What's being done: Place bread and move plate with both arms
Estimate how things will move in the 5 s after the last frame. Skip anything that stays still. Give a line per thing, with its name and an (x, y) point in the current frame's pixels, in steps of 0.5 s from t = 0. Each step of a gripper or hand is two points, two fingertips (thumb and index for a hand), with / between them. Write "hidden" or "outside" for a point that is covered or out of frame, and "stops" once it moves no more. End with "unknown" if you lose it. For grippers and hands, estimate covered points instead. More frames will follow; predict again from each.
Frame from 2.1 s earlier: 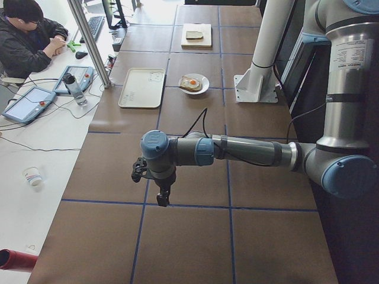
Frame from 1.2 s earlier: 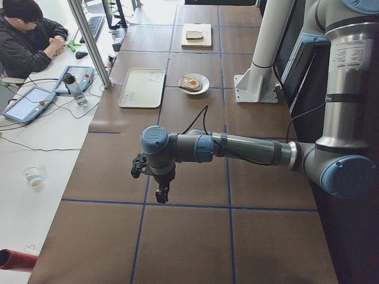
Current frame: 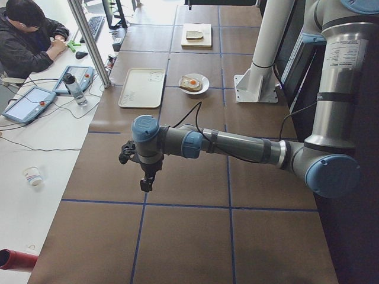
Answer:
hand (person's left) on the right: (53, 39)/(61, 43) (54, 39)/(61, 43) (54, 39)/(61, 43) (54, 39)/(61, 43) (54, 39)/(61, 43) (54, 39)/(61, 43) (54, 39)/(61, 43) (54, 39)/(61, 42) (55, 38)/(62, 41) (51, 41)/(57, 44) (45, 47)/(49, 49)
robot's right gripper: (190, 14)/(189, 10) (190, 23)/(189, 20) (192, 29)/(191, 27) (193, 33)/(192, 30) (193, 34)/(193, 32) (193, 35)/(192, 33) (193, 35)/(192, 33) (193, 36)/(192, 34) (193, 36)/(192, 35) (192, 35)/(192, 35) (192, 32)/(192, 32)

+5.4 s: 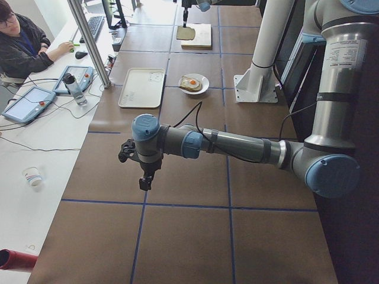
plain bread slice: (185, 33) (186, 48) (188, 63) (189, 75) (190, 78) (191, 82) stops
green-handled reacher stick: (75, 39) (74, 39) (74, 39) (73, 38) (69, 38) (65, 37) (63, 37) (60, 37) (56, 37) stops
hand (person's right) on the left: (70, 43)/(74, 46) (70, 42)/(74, 46) (70, 42)/(74, 46) (70, 42)/(75, 46) (70, 43)/(76, 46) (71, 43)/(76, 46) (70, 43)/(76, 45) (67, 42)/(73, 43) (64, 41)/(69, 41) stops
robot's left gripper: (149, 188)/(158, 170) (149, 188)/(158, 169) (149, 188)/(158, 169) (148, 187)/(158, 168) (148, 187)/(158, 168) (148, 187)/(158, 169) (148, 188)/(158, 169) (148, 188)/(158, 169) (149, 188)/(158, 170) (148, 187)/(157, 169) (145, 180)/(156, 163)
robot's right gripper: (184, 29)/(184, 29) (180, 43)/(180, 43) (184, 63)/(184, 63) (189, 71)/(189, 71) (191, 77)/(192, 77) (193, 78)/(193, 78) (191, 77)/(191, 77) (190, 77)/(191, 77) (191, 78)/(191, 77) (182, 62)/(184, 60) (177, 45)/(177, 40)

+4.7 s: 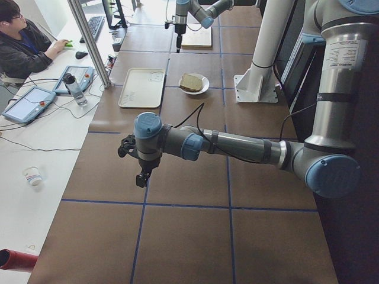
robot's left gripper: (145, 186)/(156, 168) (148, 171)/(158, 155) (163, 142)/(169, 127) (179, 119)/(182, 104) (191, 102)/(191, 87) (193, 97)/(192, 83) (196, 97)/(194, 83) (197, 96)/(195, 85) (195, 95)/(195, 90) stops
robot's right gripper: (178, 55)/(180, 51) (178, 37)/(177, 31) (183, 17)/(180, 11) (192, 5)/(188, 1) stops

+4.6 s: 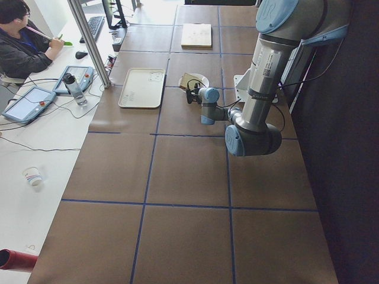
plain bread slice: (191, 82) (191, 79) (191, 76) (190, 73) (188, 70) (164, 74) (141, 78) (140, 80) (138, 82) stops
round white plate: (194, 83) (194, 81) (194, 78) (194, 75) (191, 71) (167, 75) (144, 81) (142, 82) (140, 84) stops
toast with fried egg: (191, 84) (190, 81) (190, 79) (190, 76) (187, 73) (163, 77) (141, 81) (139, 83) stops
green-handled reacher stick: (47, 37) (48, 37) (48, 37) (49, 38) (49, 38) (49, 38) (48, 39) (48, 40) (48, 42) stops
hand (person's right) on the left: (58, 38)/(63, 41) (59, 38)/(64, 38) (59, 38)/(65, 36) (60, 38)/(65, 34) (59, 39)/(63, 36) (59, 39)/(63, 36) (60, 39)/(64, 35) (60, 39)/(65, 36) (60, 39)/(66, 37) (61, 41)/(67, 41) (63, 44)/(69, 46)
robot's left gripper: (195, 95)/(195, 92) (195, 94)/(195, 93) (195, 90)/(195, 89) (195, 84)/(195, 83) (187, 79)/(187, 79) (163, 83)/(163, 83) (146, 88)/(146, 88) (144, 89)/(144, 88) (146, 92)/(143, 86) (144, 98)/(139, 87) (138, 111)/(134, 97)

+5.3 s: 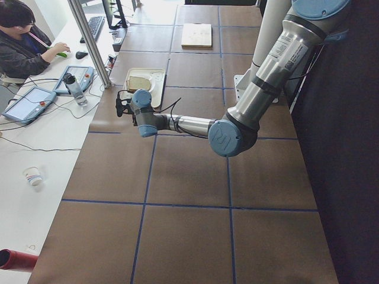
robot's left gripper: (134, 123)/(133, 108) (128, 157)/(135, 142) (138, 183)/(148, 167) (172, 199)/(176, 179) (184, 200)/(186, 179) (184, 203)/(188, 182) (185, 206)/(189, 185) stops

